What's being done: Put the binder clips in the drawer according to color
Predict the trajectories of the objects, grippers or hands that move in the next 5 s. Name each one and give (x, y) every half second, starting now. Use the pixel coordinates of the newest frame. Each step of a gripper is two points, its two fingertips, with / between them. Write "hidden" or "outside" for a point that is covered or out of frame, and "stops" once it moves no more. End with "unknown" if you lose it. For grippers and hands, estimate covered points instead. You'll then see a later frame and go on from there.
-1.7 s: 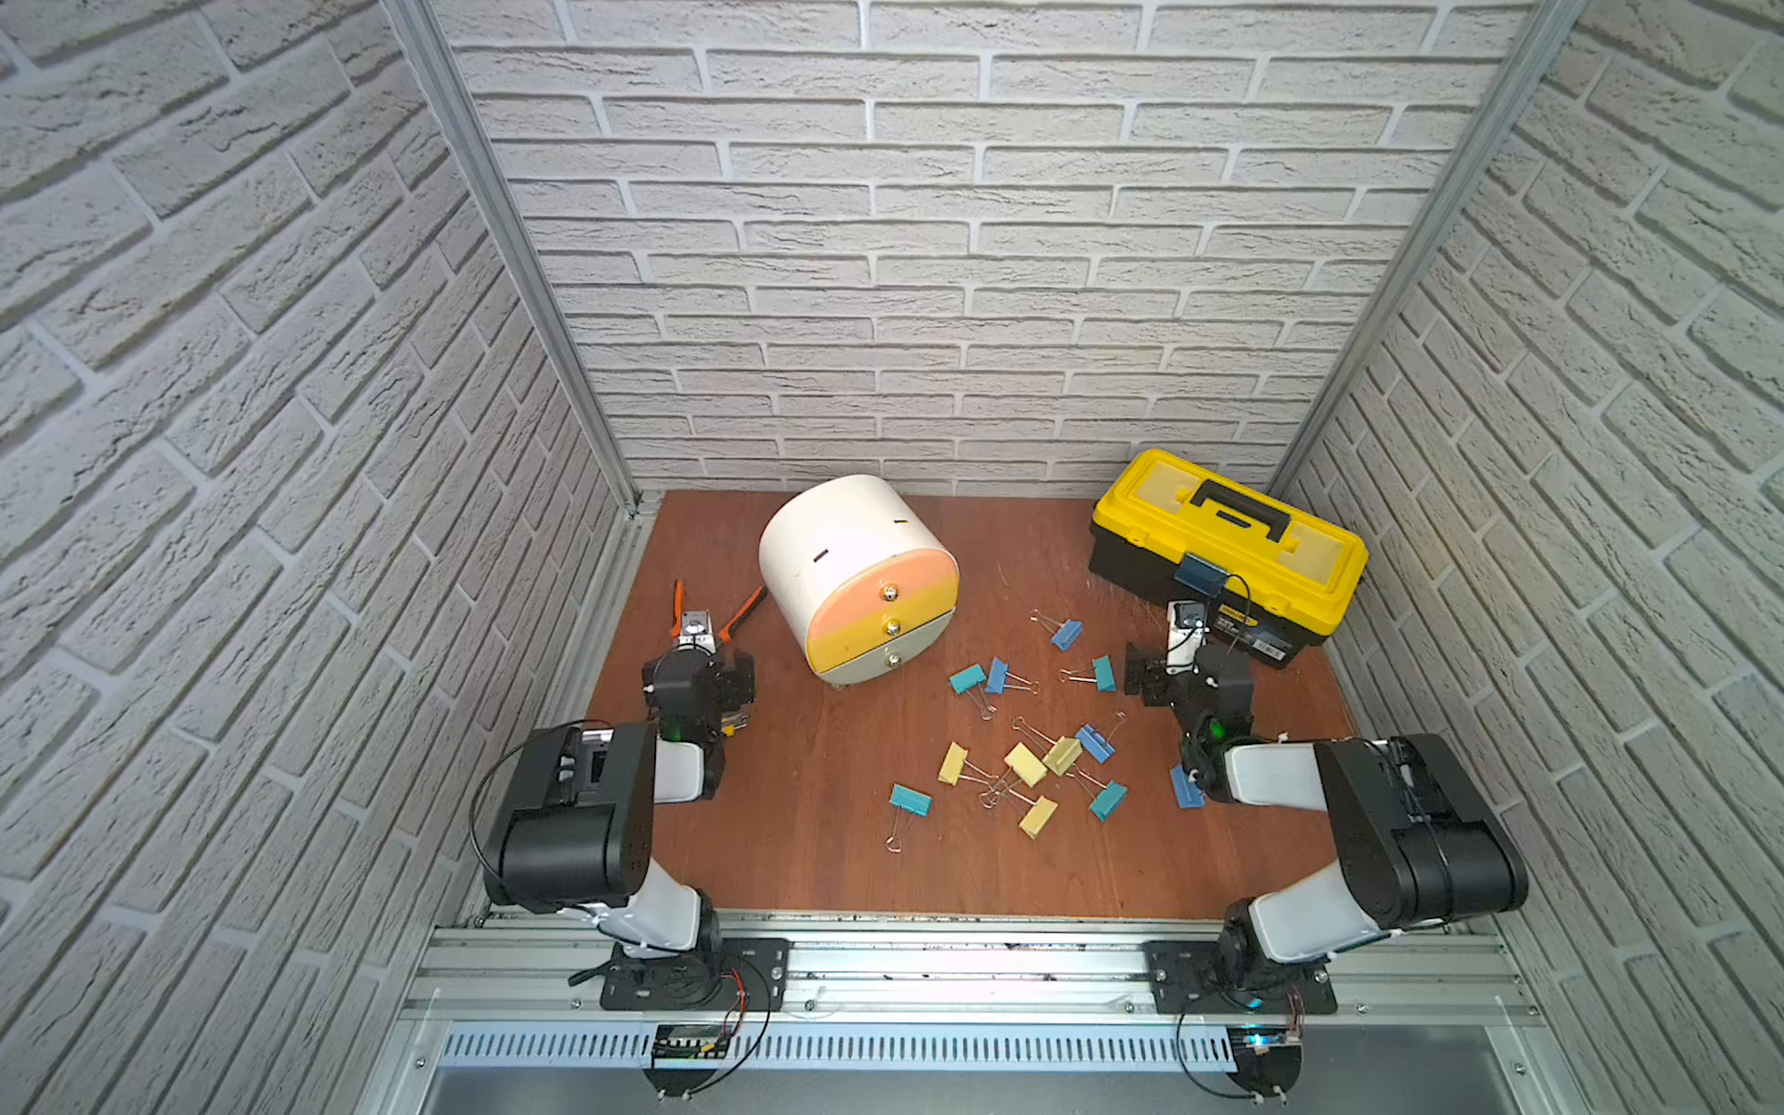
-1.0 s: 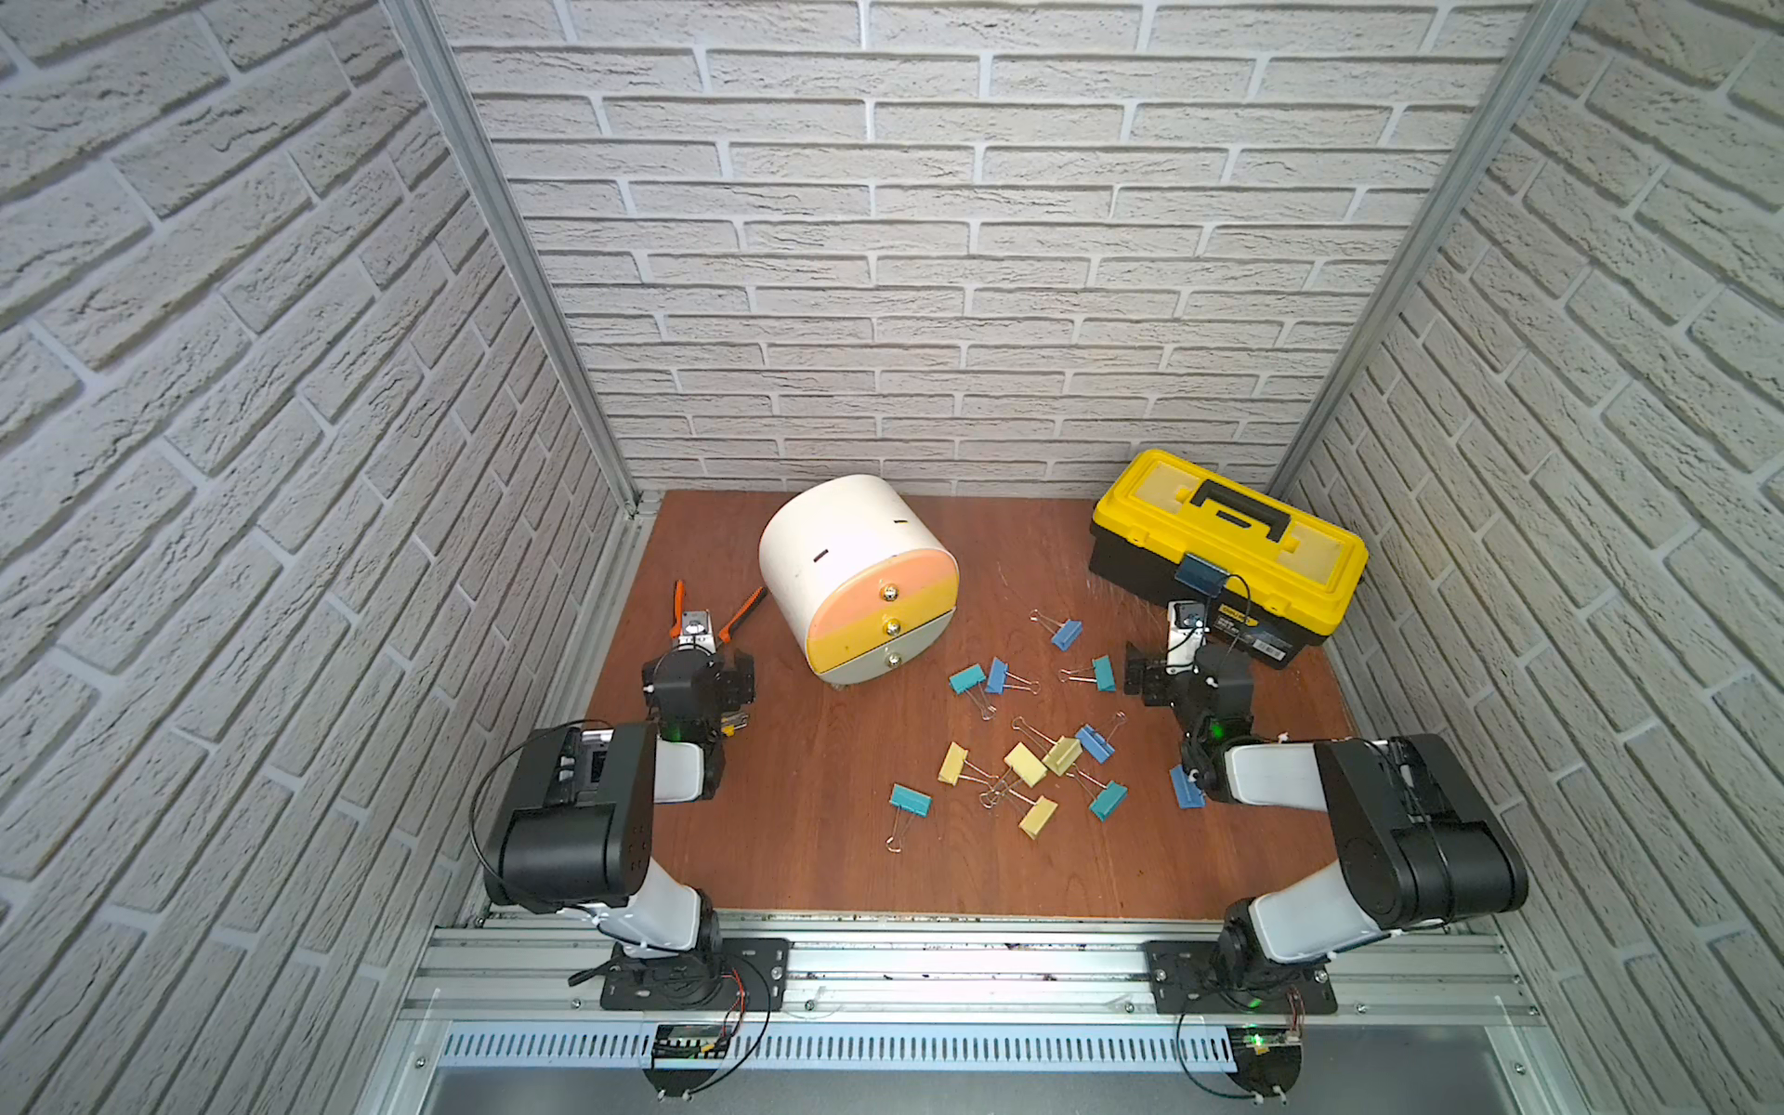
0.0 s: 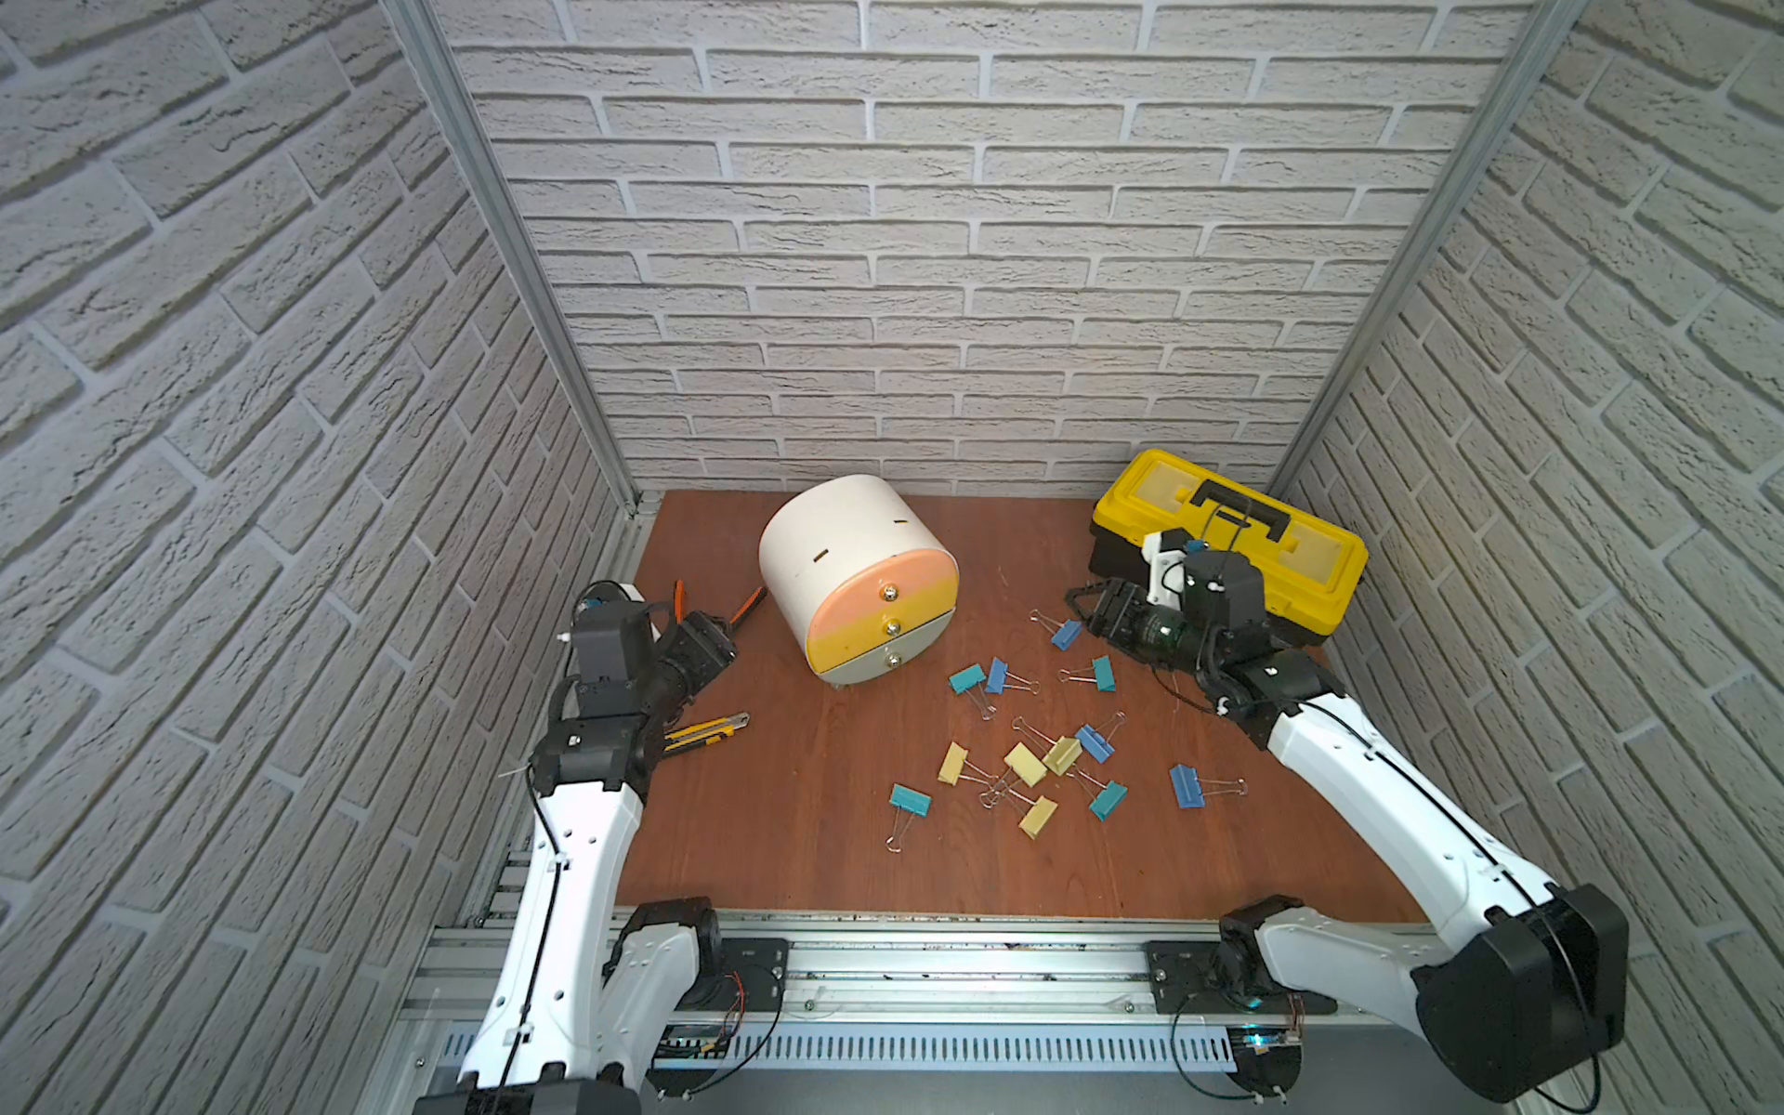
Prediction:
orange drawer: (875, 588) (875, 588) (875, 588) (875, 588) (875, 588) (875, 588) (875, 588) (875, 588) (882, 593) (893, 602) (904, 611)
robot's left gripper: (689, 658)/(728, 624) (750, 672)/(781, 639) (737, 706)/(762, 669) (735, 707)/(760, 668) (735, 707)/(761, 668) (735, 707)/(761, 668) (735, 708)/(761, 668) (735, 709)/(761, 668) (733, 703)/(759, 662) (737, 690)/(763, 649) (737, 689)/(763, 648)
robot's right gripper: (1068, 596)/(1094, 613) (926, 594)/(946, 603) (881, 604)/(900, 611) (876, 601)/(893, 608) (883, 599)/(900, 606) (884, 584)/(899, 590) (881, 586)/(894, 592) (879, 588)/(893, 594) (882, 590)/(892, 595) (910, 616)/(919, 620) (931, 638)/(940, 642)

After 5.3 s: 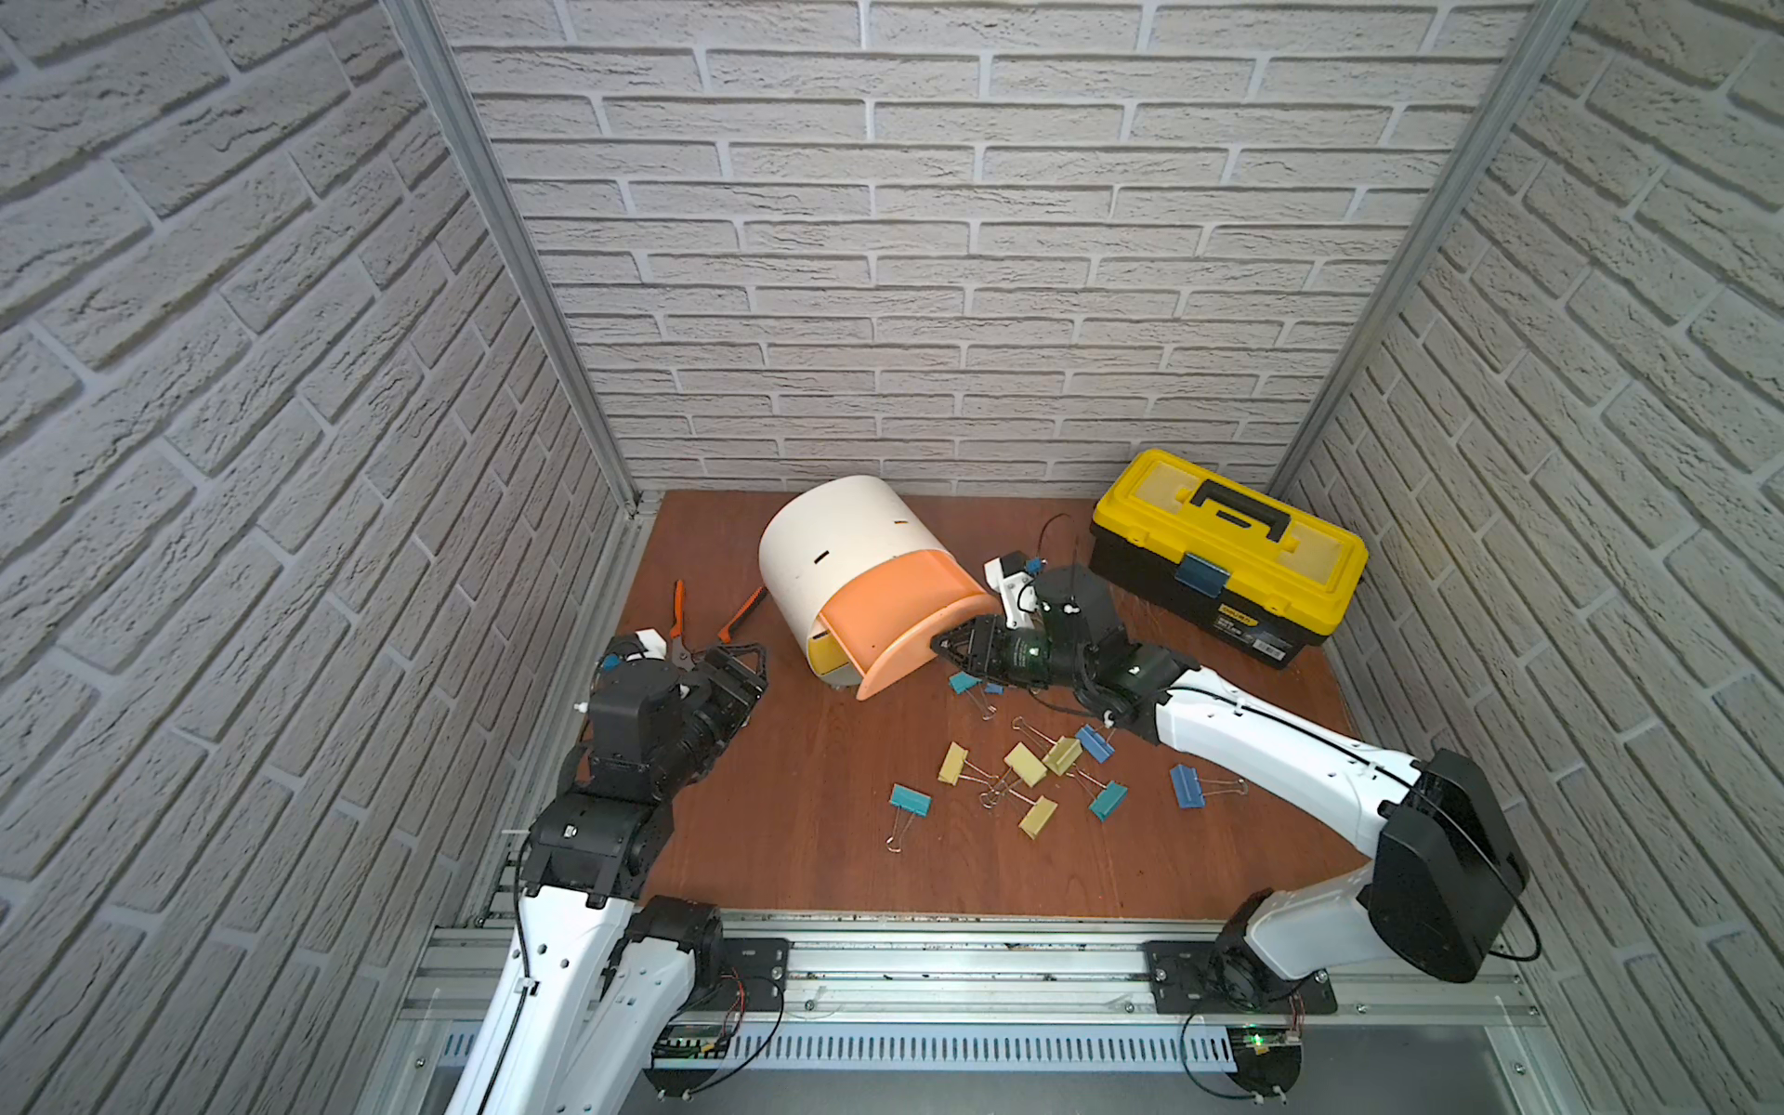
blue binder clip: (1096, 744) (1096, 744) (1096, 744) (1096, 744) (1096, 744) (1096, 744) (1096, 744) (1096, 744) (1096, 719) (1075, 644) (1018, 568)
robot's left gripper: (739, 689)/(765, 649) (739, 685)/(765, 645) (737, 699)/(766, 658) (762, 776)/(795, 736) (762, 777)/(795, 736) (758, 776)/(792, 734) (757, 777)/(792, 735) (756, 777)/(791, 734) (749, 747)/(783, 704) (753, 658)/(793, 620) (803, 624)/(847, 595)
robot's right gripper: (934, 642)/(945, 647) (944, 649)/(969, 657) (1026, 661)/(1067, 667) (1093, 694)/(1143, 717) (1083, 705)/(1129, 737) (1079, 720)/(1120, 757) (1077, 722)/(1115, 759) (1080, 735)/(1109, 765) (1088, 723)/(1116, 750) (1089, 615)/(1121, 637) (1039, 546)/(1074, 561)

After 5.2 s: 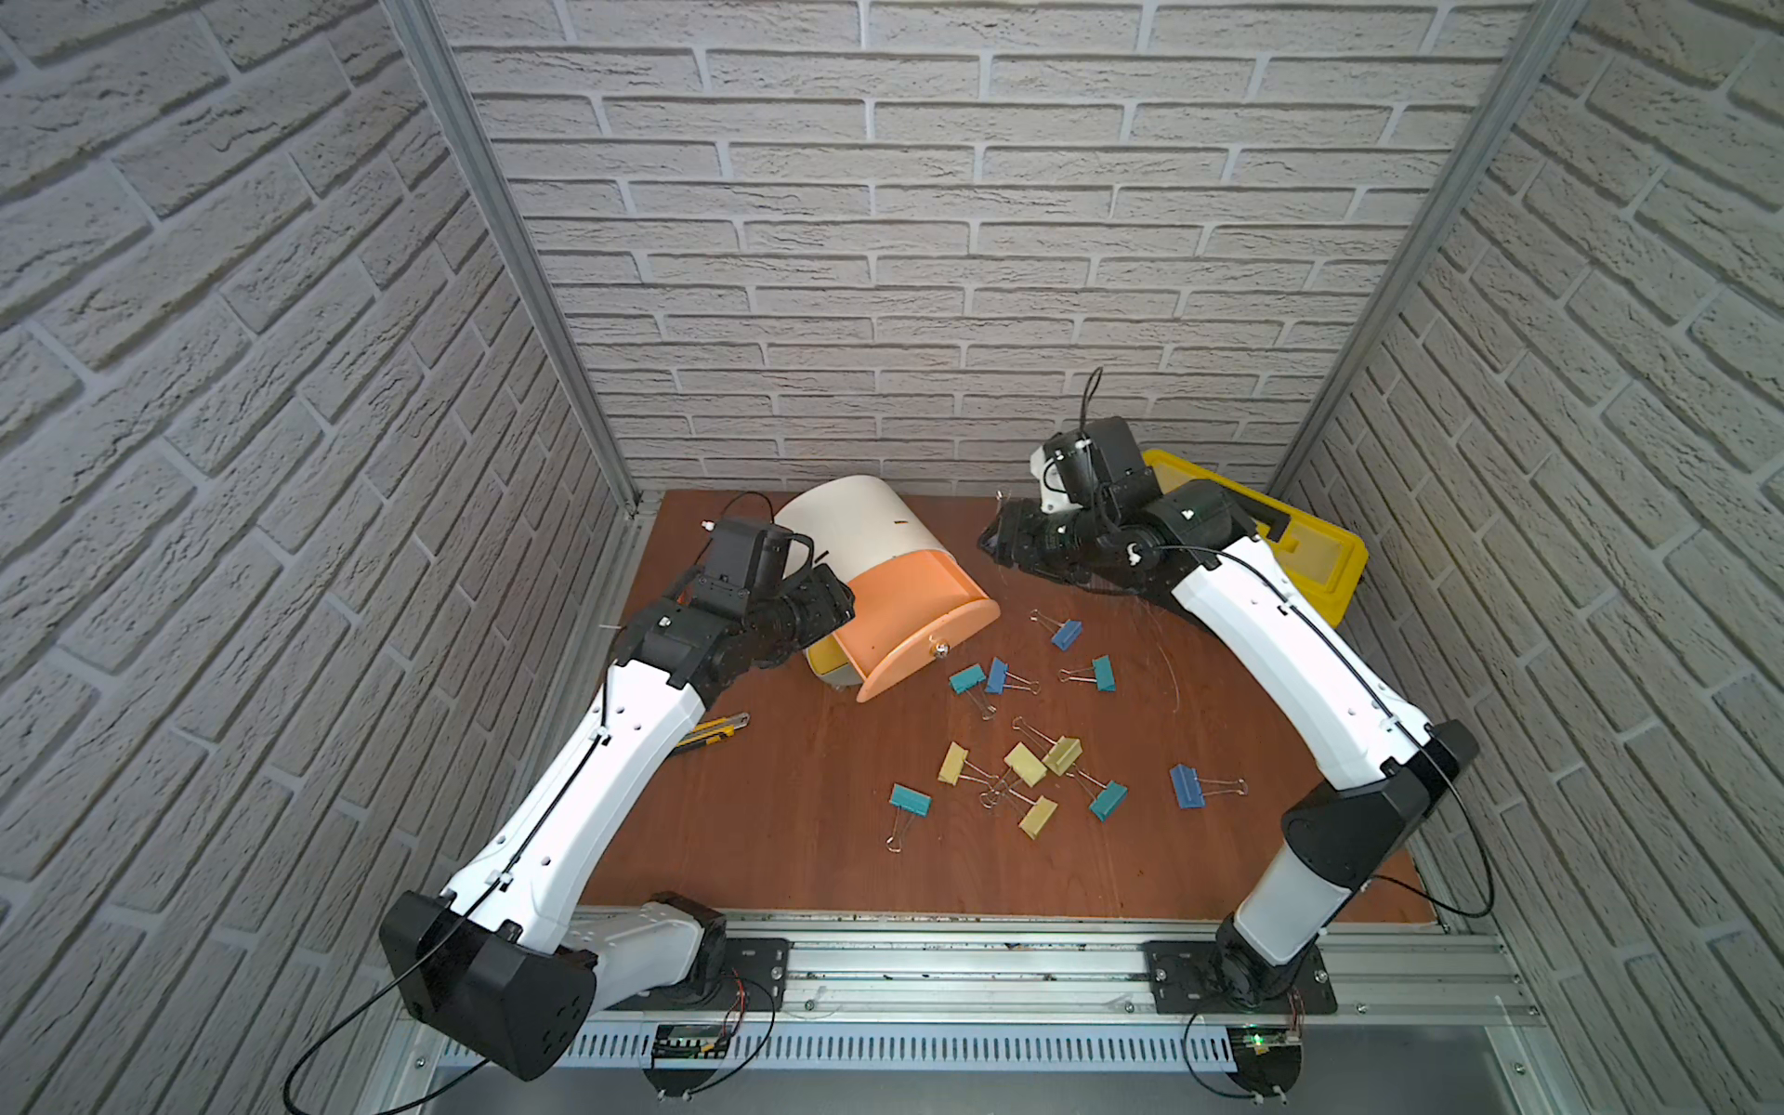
blue binder clip: (995, 538) (917, 571) (917, 577) (907, 602) (898, 624) stops
robot's left gripper: (807, 625)/(852, 596) (792, 635)/(837, 605) (786, 642)/(830, 610) (785, 642)/(830, 610) (794, 628)/(842, 600) (805, 629)/(856, 606) (769, 706)/(816, 676) (759, 721)/(804, 687) stops
robot's right gripper: (982, 544)/(1018, 555) (904, 579)/(938, 581) (902, 586)/(936, 587) (899, 585)/(941, 585) (934, 573)/(975, 575) (1053, 601)/(1093, 615) (1150, 706)/(1191, 741) (1176, 744)/(1206, 795) (1171, 754)/(1196, 809) (1175, 763)/(1197, 820) (1176, 765)/(1189, 804)

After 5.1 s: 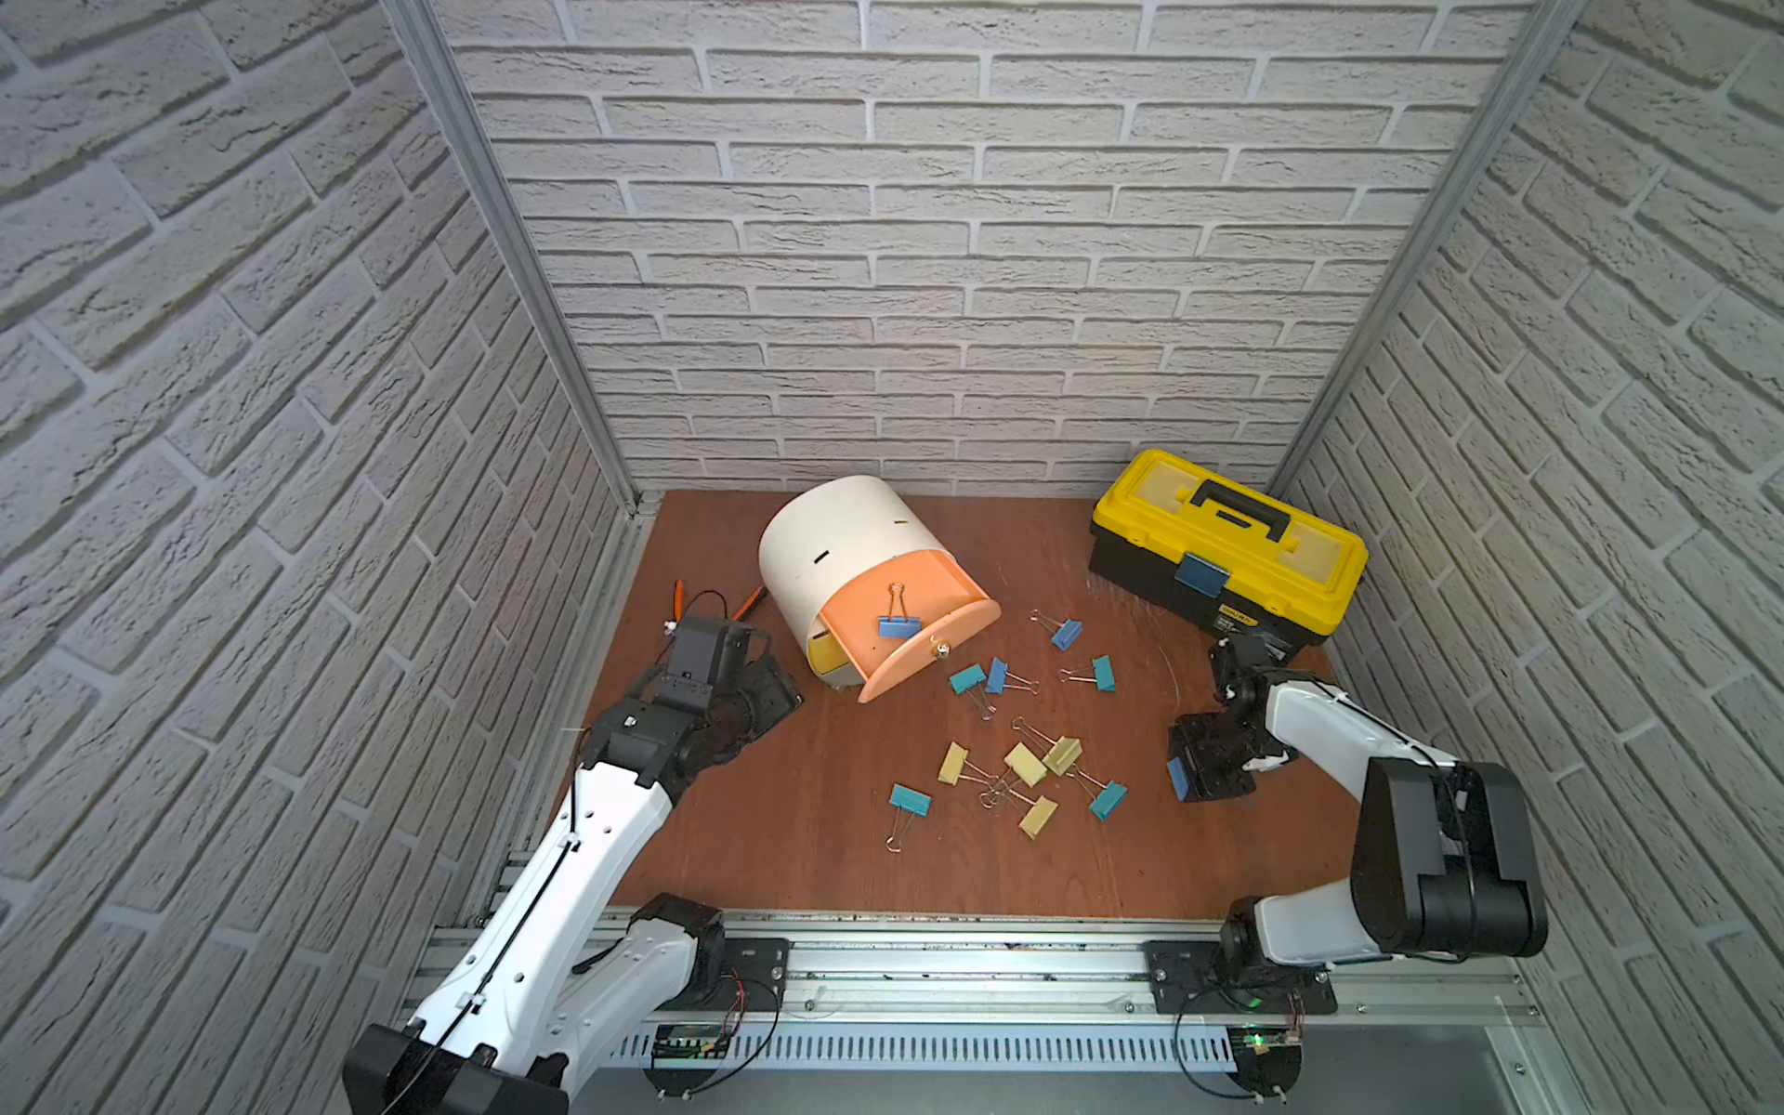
blue binder clip: (1185, 778) (1174, 692) (1151, 627) (1073, 557) (990, 542) (939, 565) (932, 583) (930, 608) stops
robot's left gripper: (750, 718)/(794, 683) (751, 695)/(795, 661) (757, 672)/(801, 638) (788, 639)/(832, 608) (805, 627)/(849, 597) (828, 623)/(871, 594) (827, 624)/(871, 595) (827, 625)/(871, 596) (816, 625)/(861, 596) (788, 654)/(833, 623) (766, 700)/(811, 667)
robot's right gripper: (1174, 763)/(1187, 798) (1165, 676)/(1180, 711) (1137, 608)/(1155, 640) (1056, 541)/(1081, 564) (964, 536)/(994, 543) (918, 582)/(950, 574) (927, 598)/(960, 586) (927, 595)/(966, 579) (963, 572)/(1004, 558) (1039, 586)/(1080, 583) (1050, 636)/(1090, 628)

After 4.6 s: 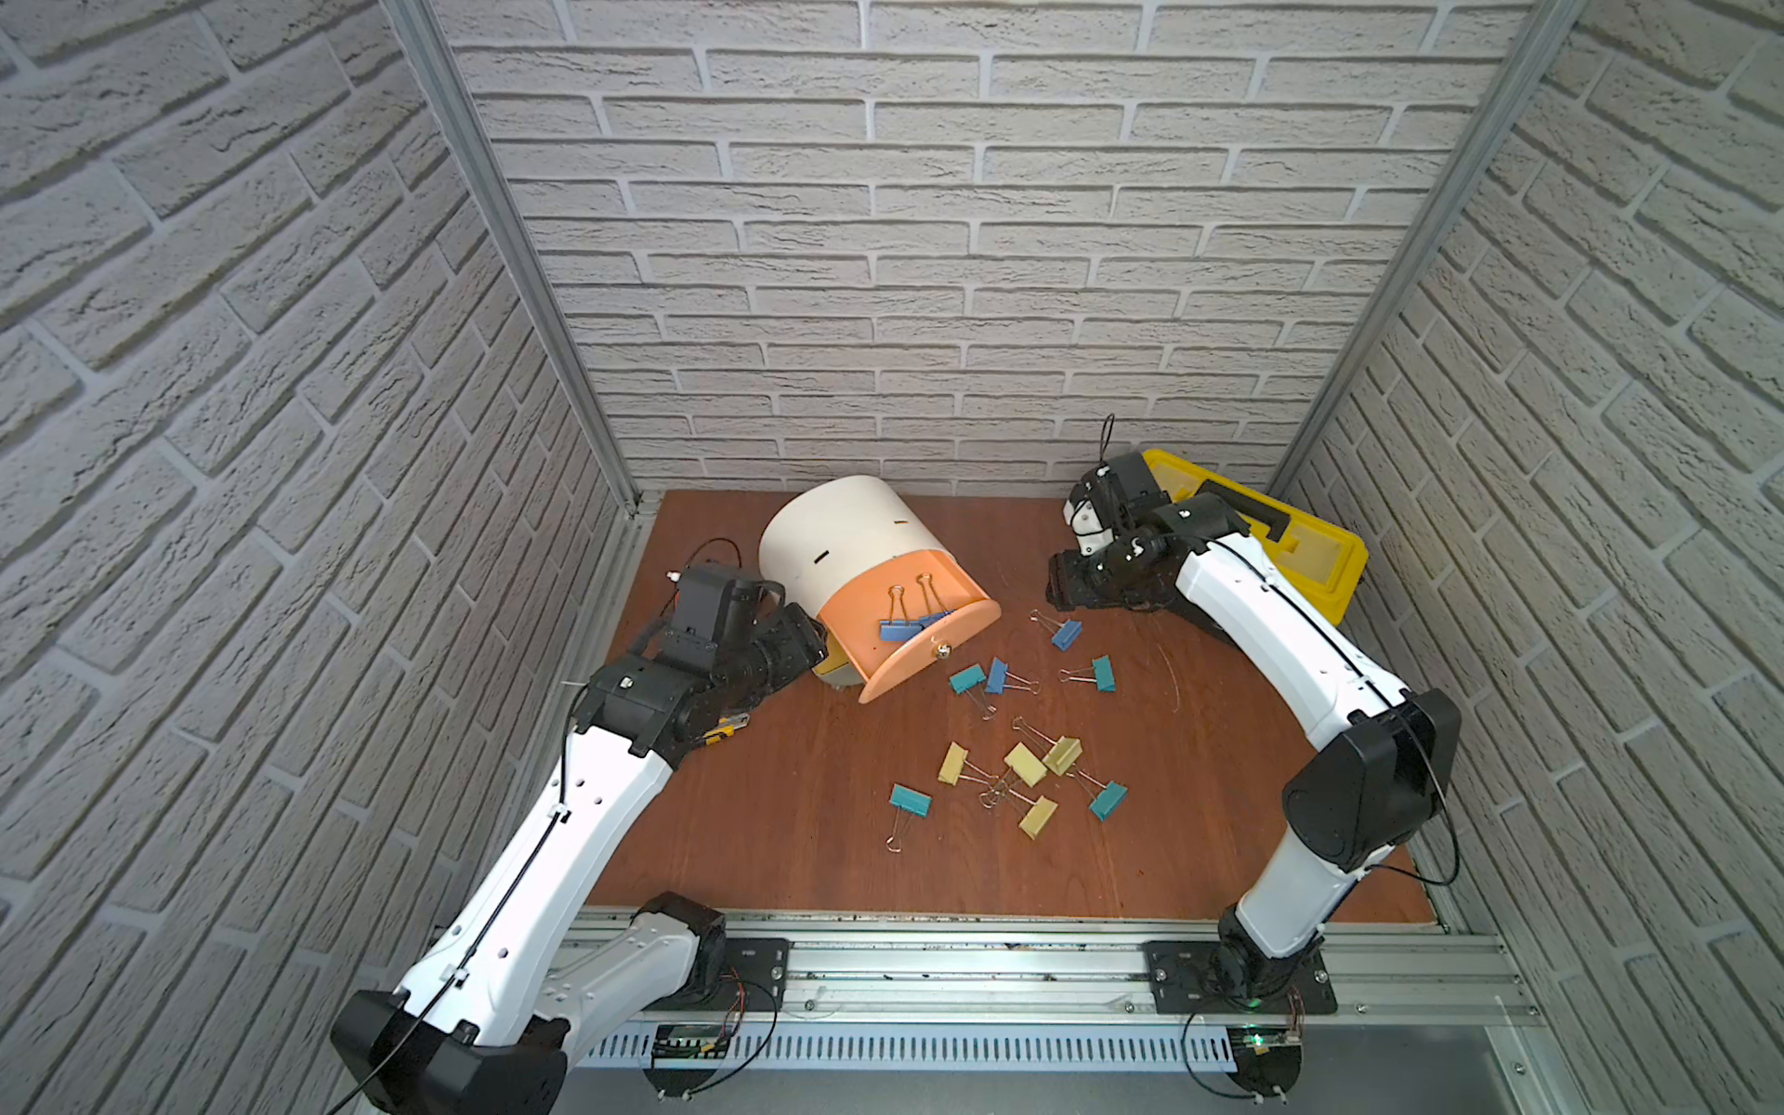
robot's left gripper: (779, 663)/(824, 632) (763, 708)/(807, 674) (760, 715)/(803, 680) (770, 701)/(814, 666) (770, 701)/(814, 667) (770, 701)/(814, 666) (767, 701)/(809, 666) (766, 701)/(808, 666) (764, 702)/(806, 667) (767, 679)/(810, 645) (798, 634)/(840, 603)
robot's right gripper: (1049, 597)/(1090, 594) (1049, 645)/(1090, 636) (1060, 659)/(1100, 647) (1057, 643)/(1097, 631) (1050, 631)/(1089, 622) (1044, 641)/(1083, 635) (1037, 651)/(1072, 644) (1038, 651)/(1075, 644) (1037, 645)/(1067, 639) (1043, 632)/(1075, 627) (1027, 561)/(1061, 555)

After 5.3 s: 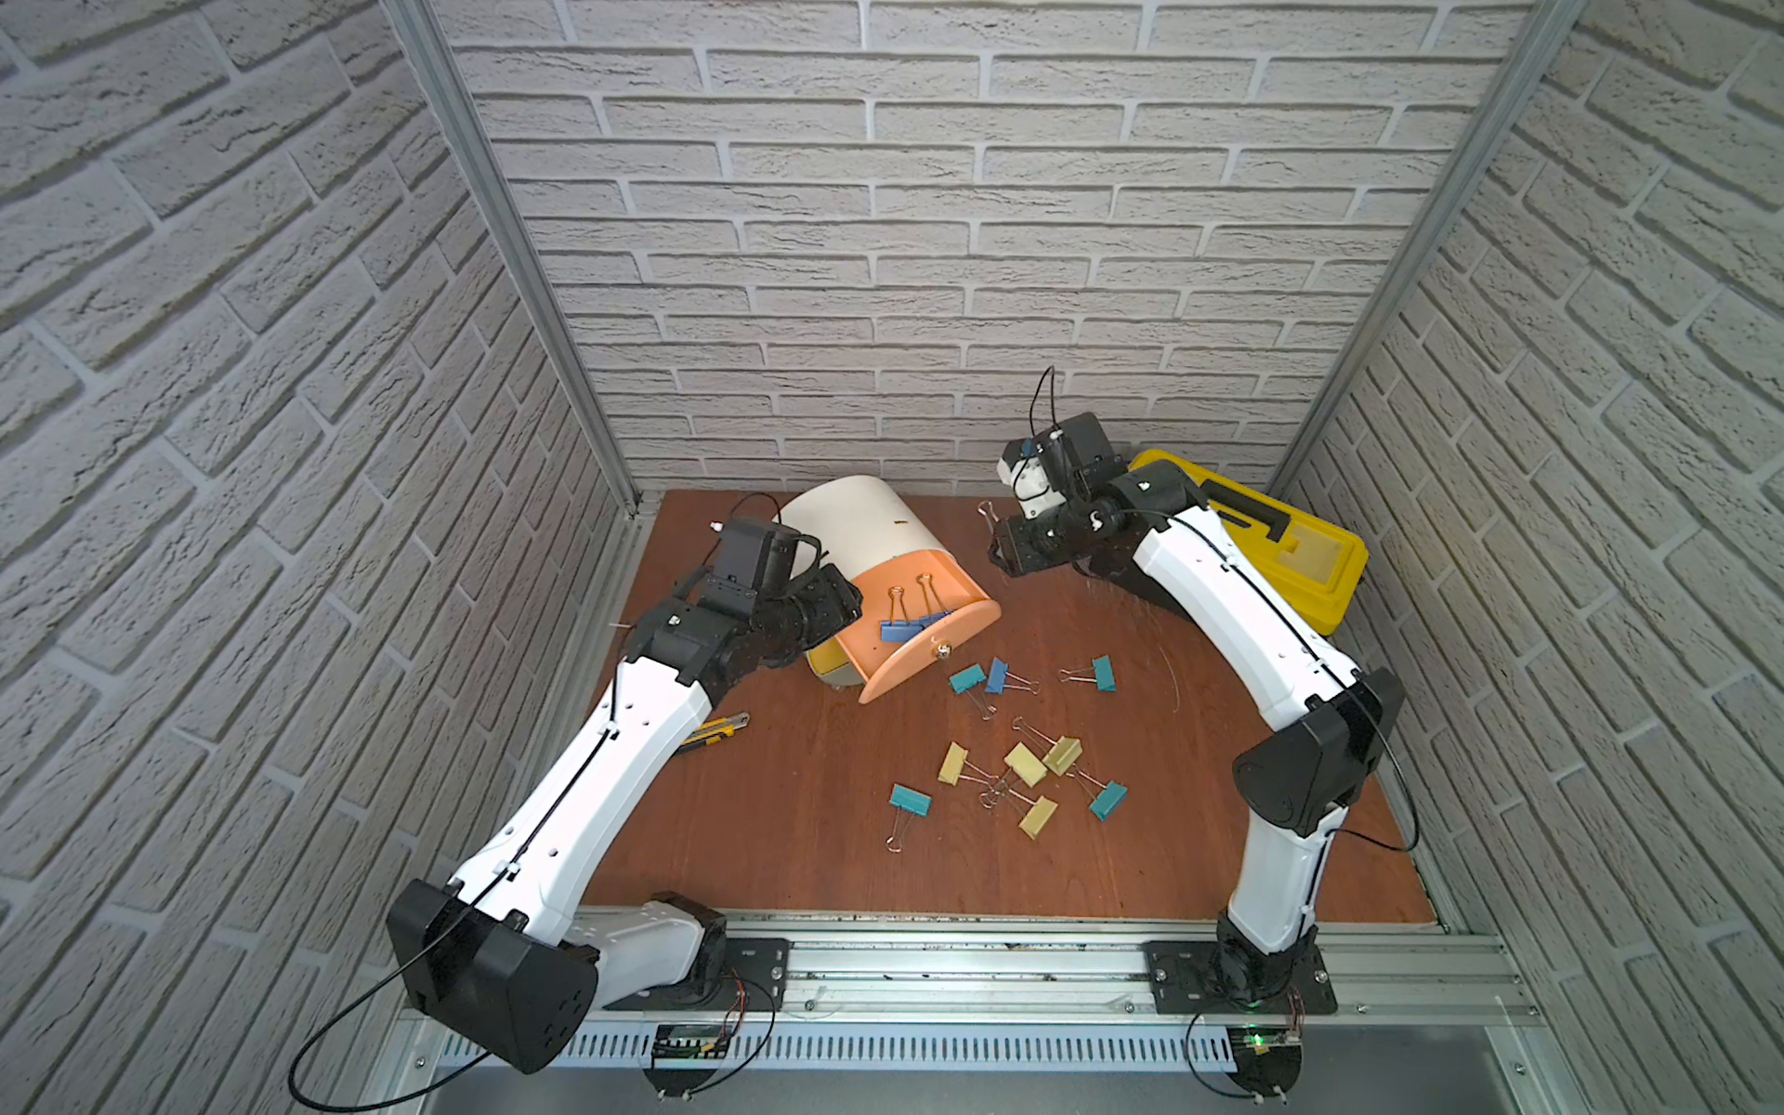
blue binder clip: (1001, 544) (963, 556) (942, 567) (928, 588) (920, 610) stops
robot's left gripper: (819, 625)/(862, 596) (828, 627)/(872, 600) (825, 628)/(870, 600) (821, 631)/(866, 602) (814, 630)/(860, 601) (782, 650)/(826, 618) (757, 709)/(800, 673) (750, 722)/(793, 685) stops
robot's right gripper: (995, 556)/(1028, 547) (961, 565)/(993, 554) (928, 580)/(959, 568) (917, 572)/(956, 556) (935, 573)/(975, 558) (1014, 580)/(1054, 574) (1032, 655)/(1070, 654) (1007, 699)/(1045, 691) (1003, 694)/(1043, 683) (1005, 683)/(1040, 674) (1026, 675)/(1057, 671)

